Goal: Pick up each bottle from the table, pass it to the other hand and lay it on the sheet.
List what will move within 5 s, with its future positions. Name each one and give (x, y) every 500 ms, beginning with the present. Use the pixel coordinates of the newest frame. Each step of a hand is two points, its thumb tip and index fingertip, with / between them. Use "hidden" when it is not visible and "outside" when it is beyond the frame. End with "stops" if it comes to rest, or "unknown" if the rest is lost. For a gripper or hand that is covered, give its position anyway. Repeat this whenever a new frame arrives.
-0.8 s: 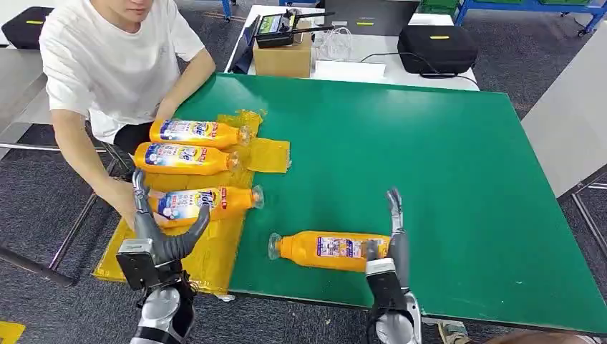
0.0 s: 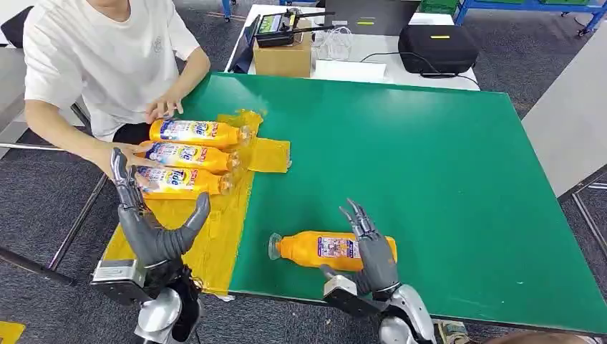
orange detergent bottle: (335, 251) (335, 257) (337, 250) (335, 250) (336, 246) (337, 242) (359, 228) (393, 194) (352, 186) (328, 196) (309, 210)
left robot hand: (204, 194)/(117, 149) (227, 208)/(144, 150) (234, 213)/(153, 152) (236, 215)/(155, 153) (240, 217)/(161, 153) (249, 224)/(180, 160) (258, 232)/(200, 170) (257, 235)/(208, 175) (277, 243)/(241, 176) (284, 245)/(252, 182) (288, 247)/(257, 189)
right robot hand: (323, 267)/(341, 207) (340, 279)/(349, 229) (348, 279)/(358, 231) (351, 277)/(359, 231) (354, 270)/(358, 227) (356, 269)/(361, 230) (370, 267)/(386, 228) (381, 243)/(419, 206) (347, 237)/(381, 194) (328, 245)/(357, 200) (313, 257)/(336, 212)
human hand on the left: (152, 145)/(159, 164) (154, 153)/(151, 181) (150, 139)/(148, 159) (143, 116)/(148, 126) (143, 127)/(147, 136) (146, 131)/(148, 142) (147, 130)/(147, 141) (147, 128)/(146, 139) (148, 127)/(148, 138) (160, 106)/(163, 114) (176, 80)/(183, 83)
human hand on the right: (149, 113)/(154, 120) (157, 112)/(166, 121) (150, 105)/(155, 113) (138, 102)/(138, 111) (143, 119)/(145, 128) (151, 124)/(154, 134) (150, 124)/(152, 132) (149, 122)/(152, 131) (151, 119)/(154, 129) (158, 111)/(161, 120) (165, 101)/(169, 111)

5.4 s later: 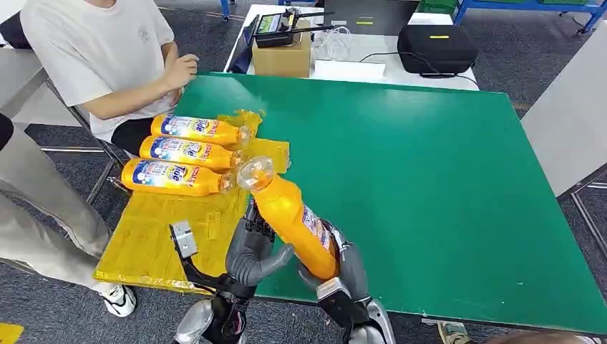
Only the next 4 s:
orange detergent bottle: (294, 221) (280, 223) (269, 222) (263, 220) (269, 217) (246, 228) (208, 242) (208, 234) (211, 230)
left robot hand: (291, 248)/(262, 194) (305, 254)/(273, 198) (303, 250)/(280, 184) (295, 250)/(280, 190) (291, 246)/(263, 197) (261, 249)/(237, 208) (221, 254)/(216, 218) (219, 248)/(217, 211) (216, 243)/(218, 201)
right robot hand: (301, 267)/(320, 221) (293, 273)/(311, 222) (284, 275)/(302, 220) (279, 277)/(300, 213) (306, 269)/(321, 208) (343, 264)/(354, 208) (366, 263)/(377, 209) (363, 259)/(373, 206) (363, 259)/(373, 207)
human hand on the left: (188, 60)/(198, 59) (197, 58)/(209, 59) (193, 67)/(202, 67) (192, 69)/(201, 71) (192, 70)/(200, 74) (193, 72)/(201, 75) (196, 74)/(204, 77) (200, 78)/(210, 79) (201, 78)/(211, 79)
human hand on the right: (171, 93)/(175, 103) (148, 103)/(152, 111) (136, 117)/(141, 125) (140, 122)/(145, 130) (142, 124)/(147, 132) (141, 125)/(147, 132) (142, 126)/(148, 133) stops

